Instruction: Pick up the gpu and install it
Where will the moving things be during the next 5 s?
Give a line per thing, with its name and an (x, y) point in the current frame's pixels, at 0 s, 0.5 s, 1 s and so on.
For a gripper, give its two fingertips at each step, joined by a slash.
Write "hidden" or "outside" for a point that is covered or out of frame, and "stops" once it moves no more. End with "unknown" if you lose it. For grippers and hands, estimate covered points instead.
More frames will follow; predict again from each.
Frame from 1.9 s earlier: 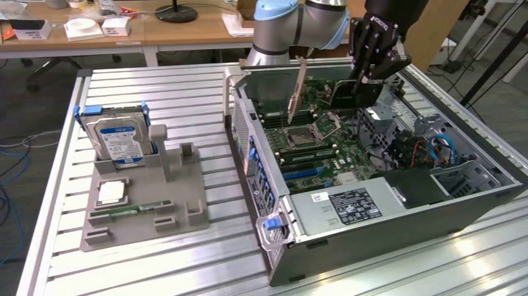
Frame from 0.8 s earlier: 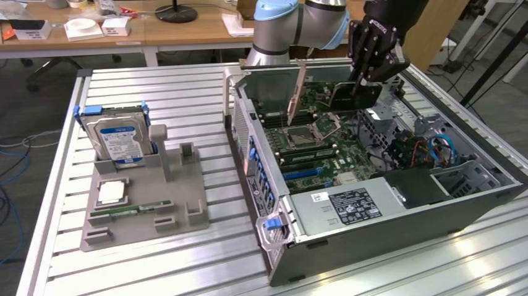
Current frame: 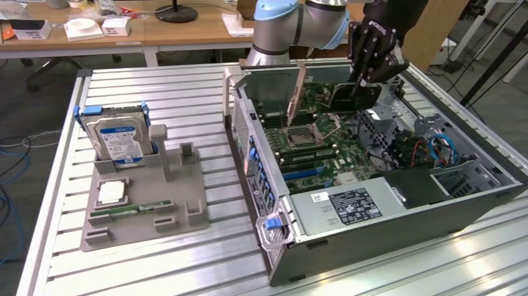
graphics card with metal bracket: (332, 97) (331, 97) (331, 98) (331, 98) (331, 99) (331, 99) (331, 100) (330, 102) (329, 106) (328, 110) (326, 114)
gripper: (351, 90)/(355, 96) (351, 90)/(355, 96) (351, 91)/(355, 97) (351, 92)/(355, 97) (351, 92)/(355, 97) (351, 92)/(355, 97) (350, 93)/(354, 98) (349, 95)/(353, 101) (349, 98)/(353, 104) (347, 102)/(351, 108) (346, 106)/(349, 112)

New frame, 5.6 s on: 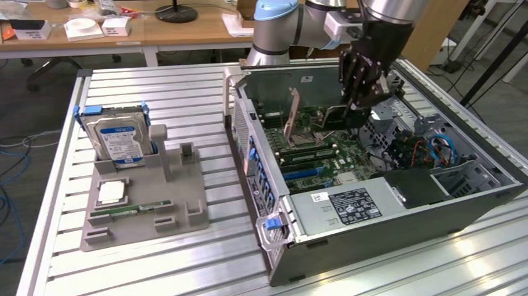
graphics card with metal bracket: (323, 119) (322, 123) (321, 125) (318, 128) (317, 130) (315, 133) (313, 137) stops
gripper: (343, 111)/(347, 117) (342, 114)/(346, 120) (341, 117)/(344, 123) (339, 120)/(342, 126) (336, 122)/(340, 128) (334, 125)/(337, 131) (332, 128)/(336, 134) (331, 131)/(334, 137) stops

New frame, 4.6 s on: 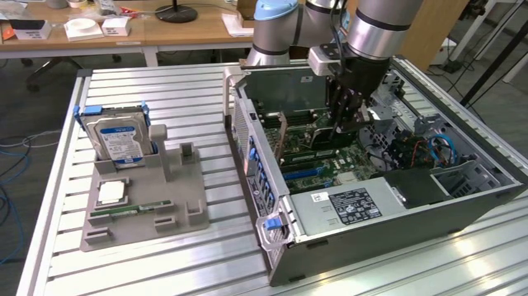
graphics card with metal bracket: (312, 141) (312, 141) (312, 143) (312, 145) (311, 147) (310, 150) (308, 153) (305, 156) (303, 157) (302, 158) (299, 160)
gripper: (330, 133)/(334, 139) (330, 133)/(334, 139) (330, 134)/(334, 139) (331, 136)/(334, 142) (330, 138)/(333, 144) (328, 141)/(331, 147) (327, 143)/(330, 150) (323, 146)/(326, 152) (321, 148)/(324, 154) (320, 149)/(323, 155) (317, 151)/(320, 157)

